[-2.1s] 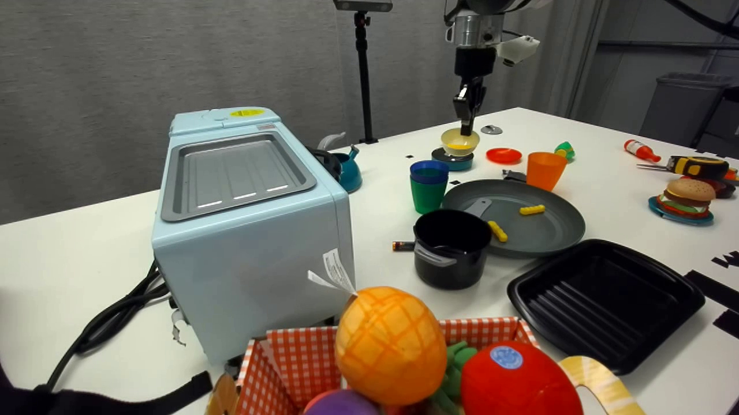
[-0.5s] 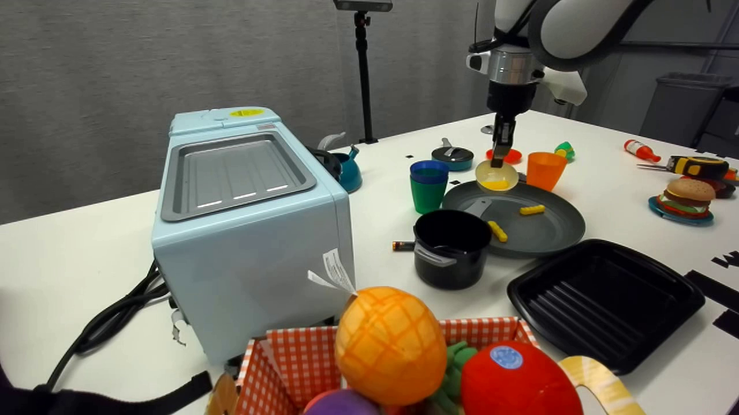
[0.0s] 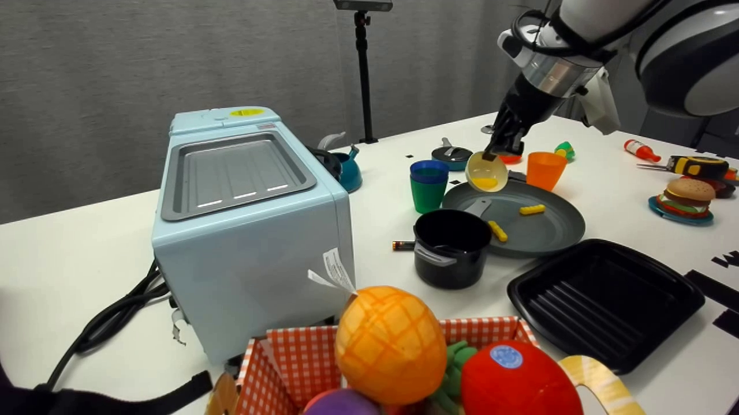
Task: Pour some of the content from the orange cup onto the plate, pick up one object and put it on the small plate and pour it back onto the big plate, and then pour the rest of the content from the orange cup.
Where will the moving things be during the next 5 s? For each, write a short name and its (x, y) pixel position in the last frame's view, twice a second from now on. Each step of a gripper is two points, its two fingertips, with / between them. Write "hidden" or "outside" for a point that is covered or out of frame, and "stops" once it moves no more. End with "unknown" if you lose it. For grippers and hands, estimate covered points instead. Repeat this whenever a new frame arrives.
small pale yellow dish: (486, 172) (481, 108) (455, 39) (492, 55) (529, 71) (546, 60) (503, 110) (499, 110) (478, 127) (473, 149) (469, 163)
yellow toy fry: (485, 182) (479, 120) (453, 55) (490, 73) (527, 91) (622, 200) (690, 229) (699, 233) stops
gripper: (486, 157)/(486, 158) (486, 94)/(486, 96) (464, 23)/(463, 25) (496, 54)/(496, 55) (544, 55)/(543, 57) (560, 43)/(559, 44) (511, 102)/(510, 103) (511, 98)/(510, 99) (487, 117)/(486, 118) (487, 145)/(487, 145) (476, 155)/(475, 155)

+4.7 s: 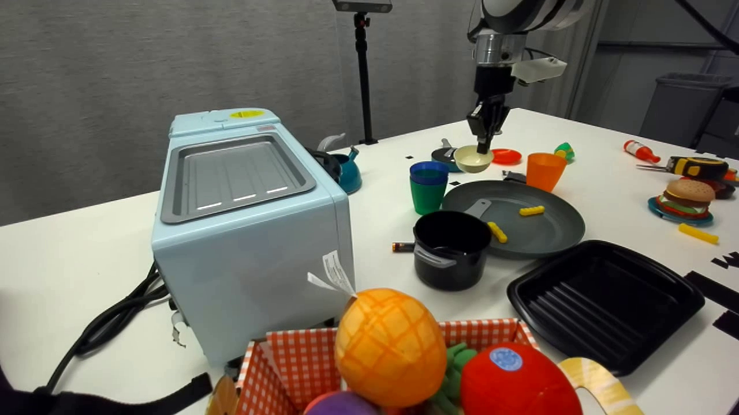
small pale yellow dish: (472, 159) (466, 166) (460, 173) (456, 178) stops
gripper: (483, 152)/(483, 152) (470, 154)/(469, 155) (478, 162)/(467, 167) (487, 149)/(463, 159) (497, 139)/(472, 150) (502, 142)/(479, 154) (503, 145)/(480, 157) (501, 142)/(478, 154) (498, 110)/(477, 120) (513, 108)/(494, 118) (530, 124)/(514, 135)

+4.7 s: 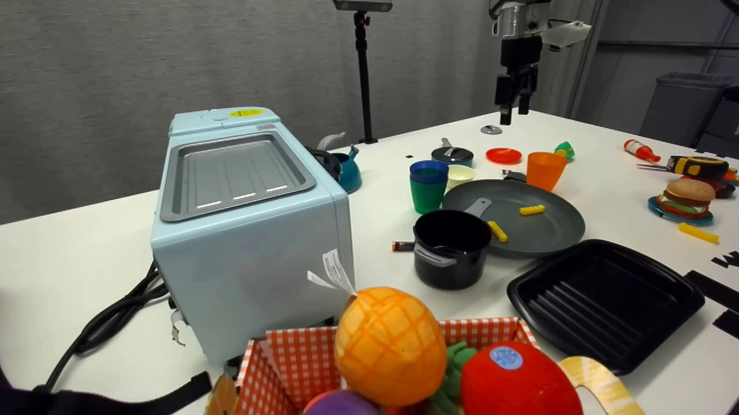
orange cup: (546, 171) (547, 171) (547, 172) (547, 173) (547, 173) (547, 173) (553, 176) (574, 190) (592, 200) (605, 204) (616, 207)
gripper: (523, 114)/(506, 124) (536, 137)/(521, 149) (553, 155)/(539, 169) (556, 151)/(542, 165) (552, 144)/(537, 159) (553, 147)/(537, 161) (546, 152)/(530, 166) (543, 159)/(528, 173) (540, 157)/(525, 172) (534, 159)/(518, 173) (531, 156)/(516, 171)

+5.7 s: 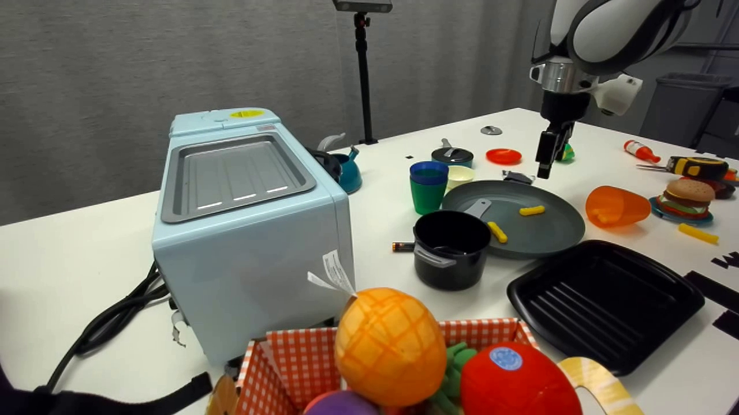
gripper: (556, 160)/(543, 177) (556, 162)/(543, 179) (565, 174)/(555, 193) (575, 173)/(566, 194) (591, 180)/(585, 202) (598, 182)/(595, 202) (595, 190)/(594, 196) (594, 188)/(593, 189) (595, 186)/(594, 187) (611, 188)/(607, 202) (617, 194)/(614, 205)

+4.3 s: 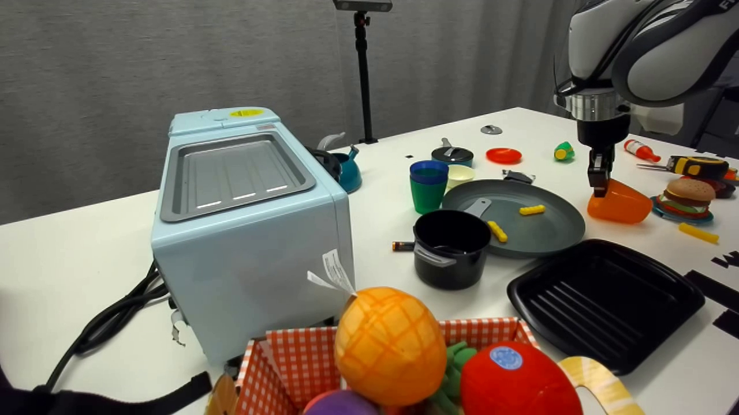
orange cup: (619, 203) (625, 204) (626, 204) (614, 194) (582, 159) (543, 148) (522, 137) (511, 127) (505, 117) (522, 97) (538, 61)
gripper: (603, 186)/(601, 196) (618, 191)/(614, 206) (616, 196)/(615, 200) (609, 189)/(608, 192) (579, 149)/(577, 152) (534, 138)/(534, 142) (512, 127)/(512, 131) (507, 112)/(506, 117) (498, 98)/(497, 104) (521, 71)/(519, 78) (542, 31)/(538, 38)

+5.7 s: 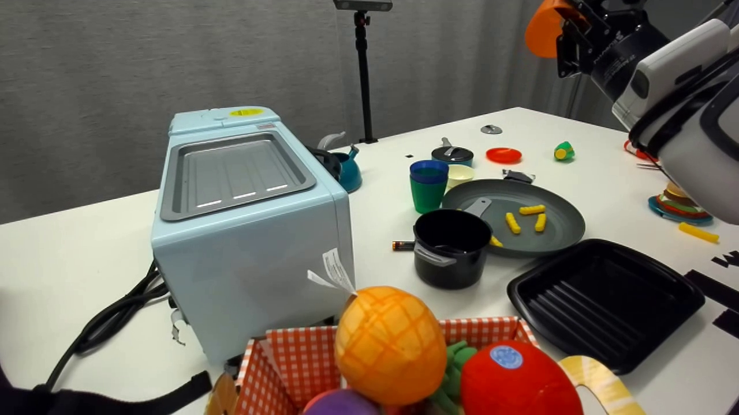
orange cup: (552, 27) (541, 31) (535, 29) (523, 60) (517, 108) (526, 154) (526, 157) (522, 143) (516, 150) (511, 161) (509, 169)
gripper: outside/(558, 0) outside/(544, 5) (539, 8)/(536, 14) (523, 43)/(521, 47) (508, 93)/(506, 96) (525, 156)/(524, 158) (519, 148)/(518, 150) (520, 134)/(518, 136) (510, 140)/(508, 141) (510, 152)/(508, 153) (510, 160)/(507, 162)

